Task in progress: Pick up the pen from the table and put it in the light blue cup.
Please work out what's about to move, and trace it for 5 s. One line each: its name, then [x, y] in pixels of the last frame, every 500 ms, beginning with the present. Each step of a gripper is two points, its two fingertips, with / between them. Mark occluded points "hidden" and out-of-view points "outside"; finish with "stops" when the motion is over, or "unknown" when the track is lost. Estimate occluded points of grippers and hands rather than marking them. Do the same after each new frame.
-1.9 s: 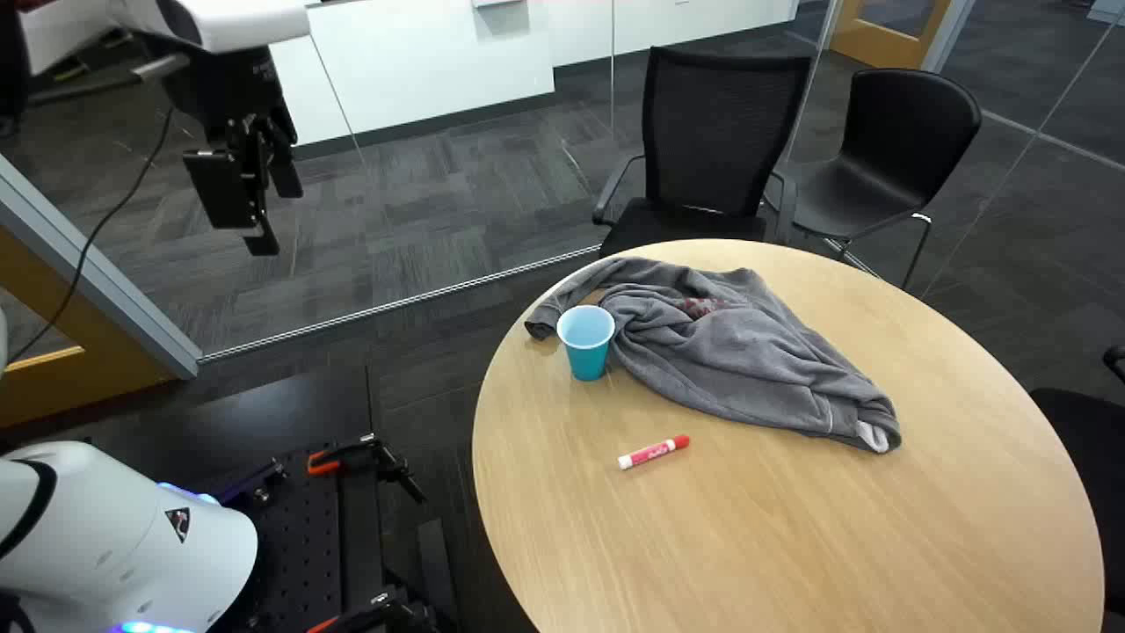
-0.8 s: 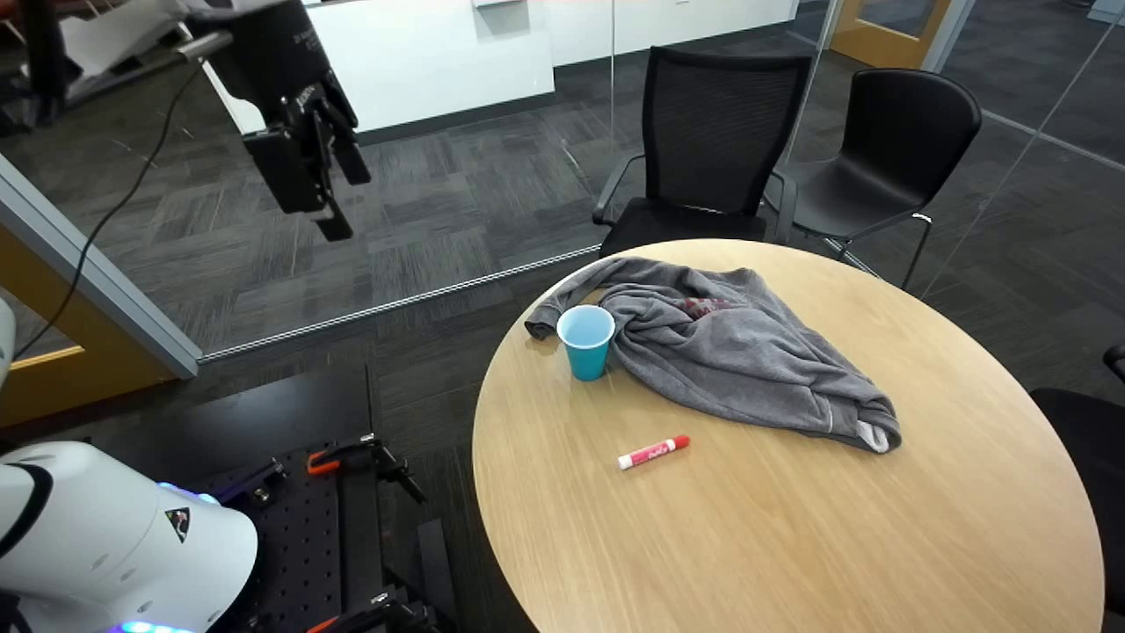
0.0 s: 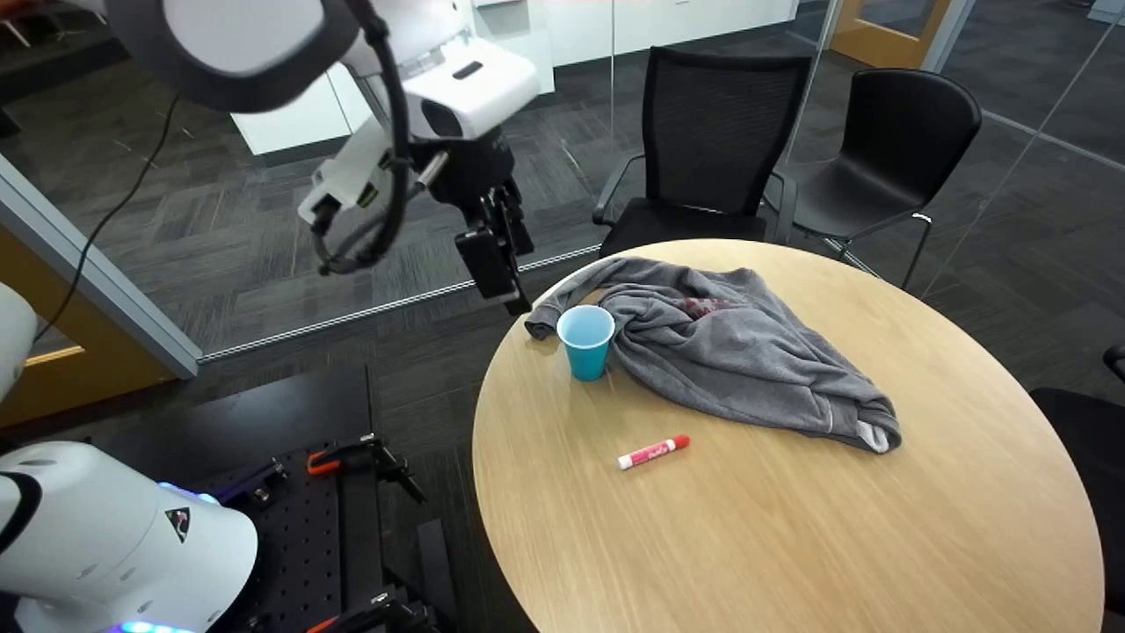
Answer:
gripper: [525, 306]/[526, 252] [577, 358]/[571, 303] [603, 383]/[595, 331] [611, 393]/[602, 343] [624, 403]/[613, 353] [654, 432]/[633, 383] [659, 452]/[633, 406] [662, 467]/[638, 421] [662, 464]/[647, 435] [663, 454]/[658, 444] [655, 440]/[652, 430]

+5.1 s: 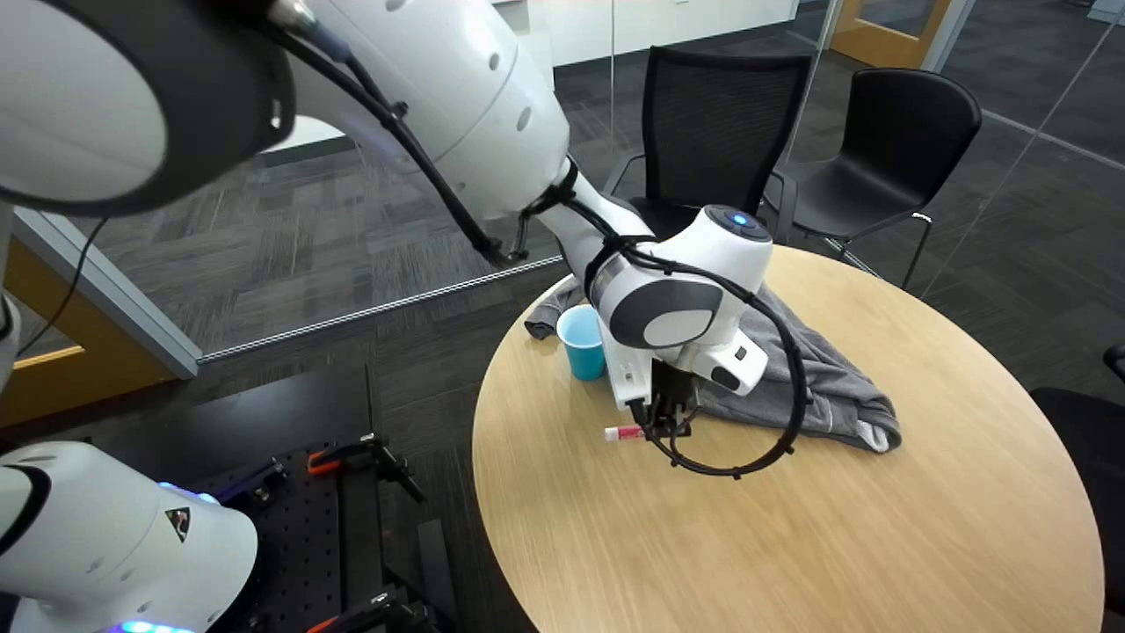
red and white marker pen: [643, 431] [629, 410] [608, 401] [592, 401] [596, 399] [611, 378] [626, 358] [634, 324] [633, 324] hidden hidden
gripper: [654, 438]/[651, 428] [639, 417]/[637, 406] [628, 407]/[624, 396] [605, 405]/[596, 394] [608, 407]/[597, 398] [627, 387]/[615, 380] [641, 349]/[628, 344] [643, 305]/[631, 304] [637, 285]/[625, 286] [640, 286]/[628, 287] [626, 272]/[615, 274]

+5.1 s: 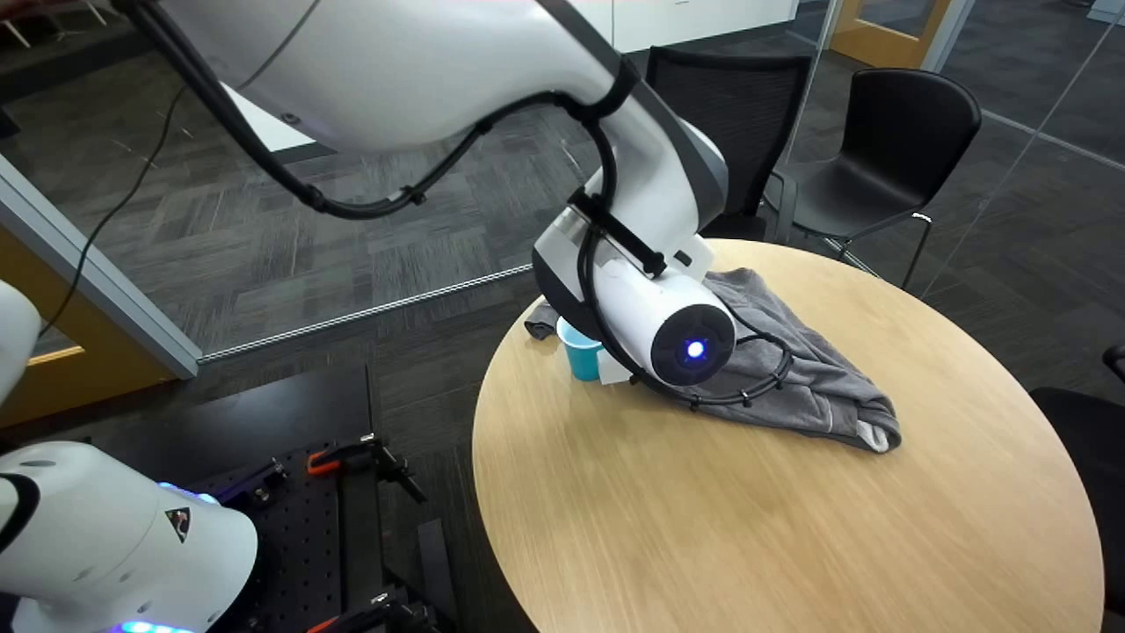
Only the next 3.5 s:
gripper: [620, 272]/[608, 274] [596, 276]/[585, 279] [593, 289]/[582, 291] [597, 301]/[587, 303] [596, 311]/[583, 313] [613, 309]/[572, 314] [619, 288]/[569, 298] [624, 247]/[570, 261]

